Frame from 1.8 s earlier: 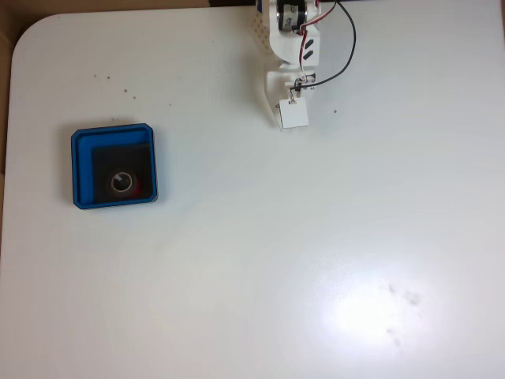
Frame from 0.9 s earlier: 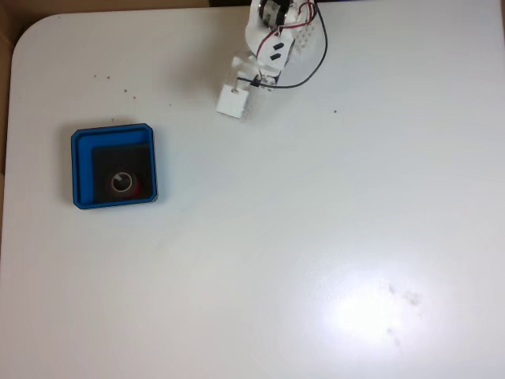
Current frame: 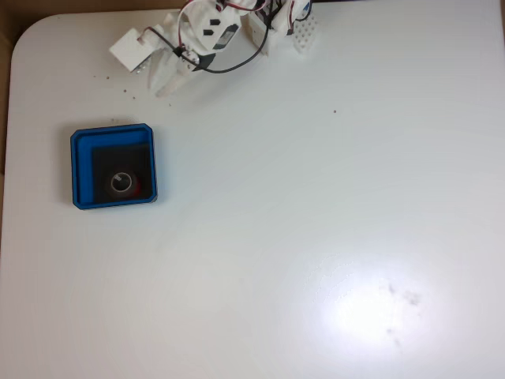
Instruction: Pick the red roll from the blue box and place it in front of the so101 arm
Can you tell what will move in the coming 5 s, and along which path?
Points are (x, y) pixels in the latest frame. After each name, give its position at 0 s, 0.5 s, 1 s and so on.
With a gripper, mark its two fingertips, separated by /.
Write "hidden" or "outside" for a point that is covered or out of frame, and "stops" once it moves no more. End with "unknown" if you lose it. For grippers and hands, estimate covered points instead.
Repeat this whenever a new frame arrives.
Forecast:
red tape roll: (123, 185) (123, 185) (123, 185) (123, 185) (123, 185) (125, 184) (128, 184) (129, 182) (121, 179) (123, 159) (193, 131)
gripper: (149, 91)/(149, 91) (128, 134)/(128, 134) (117, 156)/(117, 156) (113, 167)/(113, 167) (110, 165)/(110, 179) (107, 172)/(107, 186) (117, 173)/(117, 187) (117, 173)/(118, 183) (115, 173)/(115, 173) (73, 150)/(73, 150) (159, 122)/(159, 123)

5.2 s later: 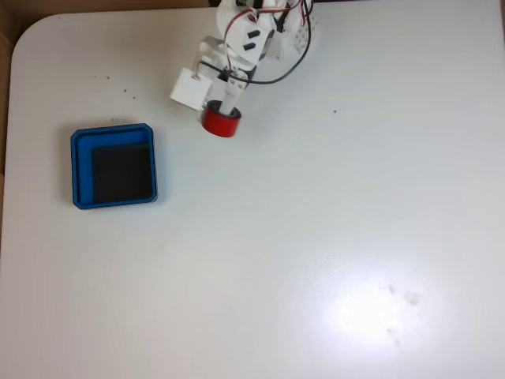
red tape roll: (221, 119) (297, 135) (297, 137) (296, 133) (297, 134) (297, 135) (295, 138) stops
gripper: (202, 127)/(202, 128) (283, 151)/(284, 151) (283, 148)/(284, 149) (282, 145)/(283, 145) (282, 145)/(284, 146) (282, 145)/(285, 147) (283, 147)/(287, 150) (284, 152)/(289, 154) (283, 128)/(289, 128) (285, 135)/(290, 135) (285, 143)/(290, 143)

